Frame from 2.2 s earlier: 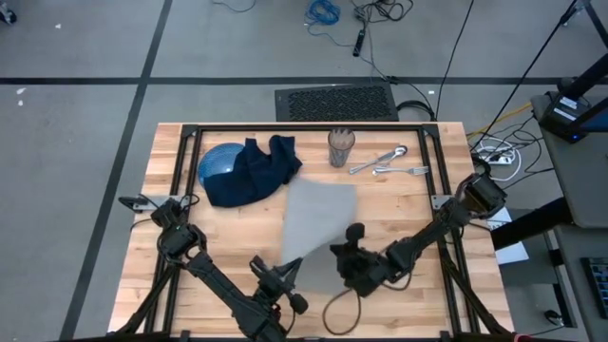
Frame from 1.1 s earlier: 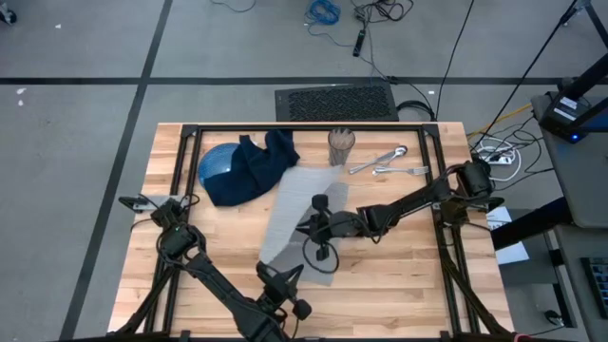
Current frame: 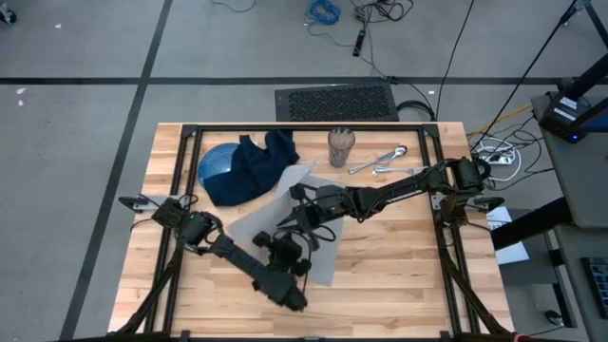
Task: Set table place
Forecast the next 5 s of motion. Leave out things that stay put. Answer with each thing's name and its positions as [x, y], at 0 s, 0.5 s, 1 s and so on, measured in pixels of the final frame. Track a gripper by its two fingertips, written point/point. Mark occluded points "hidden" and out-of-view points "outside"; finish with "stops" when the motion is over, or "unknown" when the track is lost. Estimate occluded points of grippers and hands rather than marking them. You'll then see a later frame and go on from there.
gray placemat: [294, 226] [284, 219] [271, 219] [271, 219] [272, 219] [288, 238] [314, 260] [325, 260] [326, 260] [324, 259] [321, 258]
robot's left gripper: [289, 229]/[289, 229] [278, 216]/[278, 216] [266, 214]/[266, 214] [268, 230]/[268, 230] [276, 237]/[276, 237] [275, 238]/[275, 238] [274, 241]/[274, 241] [278, 267]/[278, 267] [274, 279]/[274, 279] [271, 288]/[271, 288] [268, 294]/[268, 294]
robot's right gripper: [277, 227]/[277, 226] [284, 233]/[283, 232] [297, 256]/[297, 255] [314, 258]/[313, 257] [319, 264]/[319, 263] [348, 289]/[348, 288] [378, 306]/[377, 306] [390, 302]/[390, 301] [391, 299]/[390, 298] [389, 295]/[389, 294] [387, 286]/[387, 285]

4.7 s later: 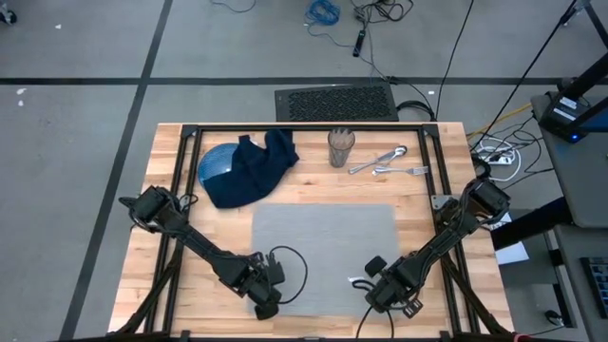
robot's left gripper: [271, 290]/[271, 290] [265, 292]/[265, 292] [266, 289]/[266, 289] [268, 289]/[268, 289] [269, 285]/[269, 285] [269, 276]/[269, 276] [271, 228]/[271, 228] [274, 185]/[277, 190] [281, 164]/[283, 171] [258, 146]/[261, 151] [242, 133]/[246, 136]
robot's right gripper: [388, 290]/[388, 289] [388, 289]/[387, 288] [386, 296]/[386, 295] [387, 297]/[387, 296] [386, 296]/[385, 295] [389, 287]/[388, 286] [386, 241]/[386, 240] [384, 204]/[384, 189] [363, 206]/[361, 190] [359, 211]/[355, 196] [359, 213]/[356, 198]

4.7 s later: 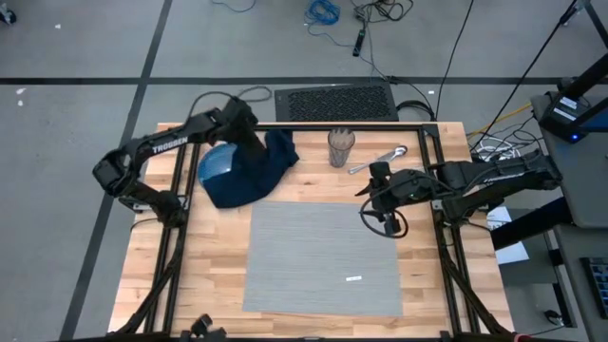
navy cloth napkin: [252, 172] [252, 172] [252, 172] [252, 172] [252, 172] [252, 172] [252, 172] [252, 172] [255, 172] [266, 188] [278, 203]
robot's left gripper: [252, 135]/[256, 139] [240, 135]/[244, 138] [245, 141]/[249, 144] [257, 147]/[257, 147] [264, 148]/[264, 148] [245, 143]/[254, 149] [243, 146]/[255, 152] [260, 155]/[261, 156] [269, 157]/[269, 157] [274, 206]/[274, 206] [270, 227]/[270, 227]
robot's right gripper: [359, 211]/[356, 197] [359, 213]/[356, 199] [360, 220]/[357, 205] [360, 220]/[357, 205] [359, 221]/[356, 206] [353, 227]/[350, 212] [354, 235]/[350, 220] [354, 235]/[350, 220] [354, 236]/[350, 221] [340, 247]/[336, 233] [323, 235]/[320, 222]

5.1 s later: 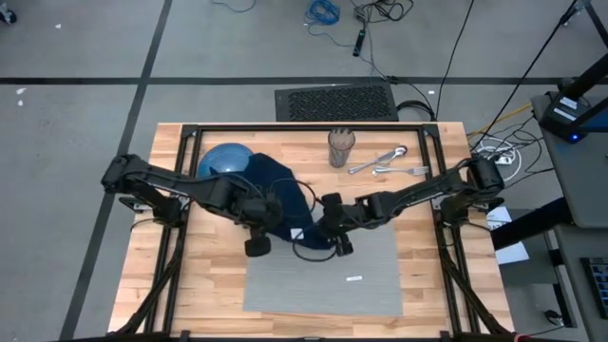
navy cloth napkin: [278, 203] [278, 202] [278, 202] [277, 201] [277, 201] [276, 200] [280, 205] [288, 219] stops
robot's left gripper: [270, 226]/[270, 226] [271, 215]/[271, 215] [271, 213]/[271, 213] [272, 208]/[272, 208] [272, 209]/[272, 209] [269, 209]/[269, 209] [277, 237]/[277, 237] [272, 264]/[272, 269] [289, 262]/[288, 272] [291, 252]/[289, 261] [293, 254]/[291, 262]
robot's right gripper: [322, 237]/[319, 225] [327, 248]/[324, 236] [327, 250]/[325, 238] [325, 251]/[323, 240] [324, 245]/[324, 244] [329, 238]/[329, 238] [344, 240]/[344, 240] [357, 261]/[357, 261] stops

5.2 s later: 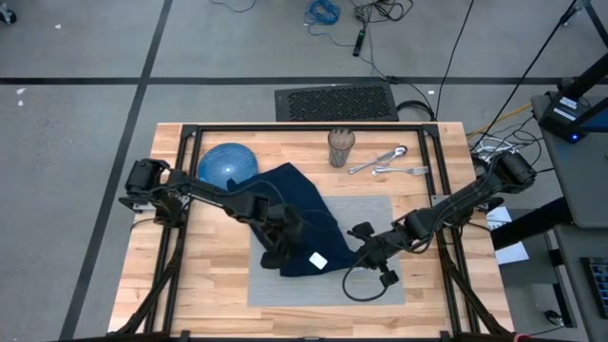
navy cloth napkin: [291, 223] [291, 224] [292, 224] [291, 225] [291, 225] [298, 221] [305, 218] [305, 218] [303, 207] [300, 198] [308, 218]
robot's left gripper: [293, 255]/[291, 263] [289, 263]/[287, 270] [285, 274]/[283, 281] [282, 277]/[280, 285] [274, 280]/[272, 288] [273, 273]/[272, 282] [279, 254]/[278, 262] [274, 250]/[274, 250] [282, 208]/[282, 208] [279, 201]/[279, 201] [271, 261]/[271, 261]
robot's right gripper: [358, 266]/[358, 266] [357, 265]/[357, 265] [356, 264]/[356, 264] [357, 264]/[357, 264] [359, 266]/[359, 266] [363, 272]/[363, 272] [365, 276]/[365, 276] [366, 275]/[366, 275] [355, 239]/[355, 239] [361, 219]/[361, 219] [371, 267]/[371, 267]

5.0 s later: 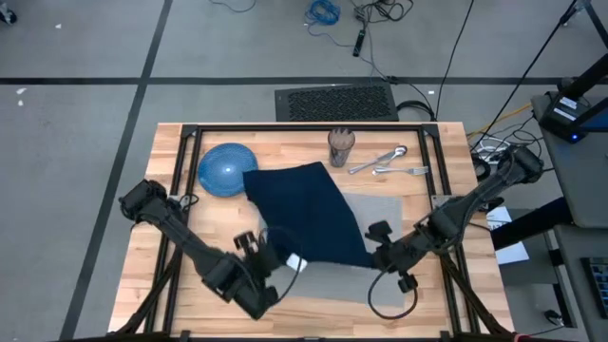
navy cloth napkin: [308, 218] [305, 229] [303, 237] [302, 237] [300, 240] stops
robot's left gripper: [271, 261]/[271, 261] [287, 293]/[287, 293] [285, 299]/[285, 300] [272, 292]/[274, 299] [260, 307]/[261, 315] [250, 309]/[251, 317] [258, 312]/[257, 320] [260, 306]/[261, 318] [261, 304]/[262, 319] [259, 307]/[260, 322] [255, 284]/[258, 296]
robot's right gripper: [371, 267]/[371, 267] [371, 287]/[371, 287] [369, 294]/[369, 294] stops

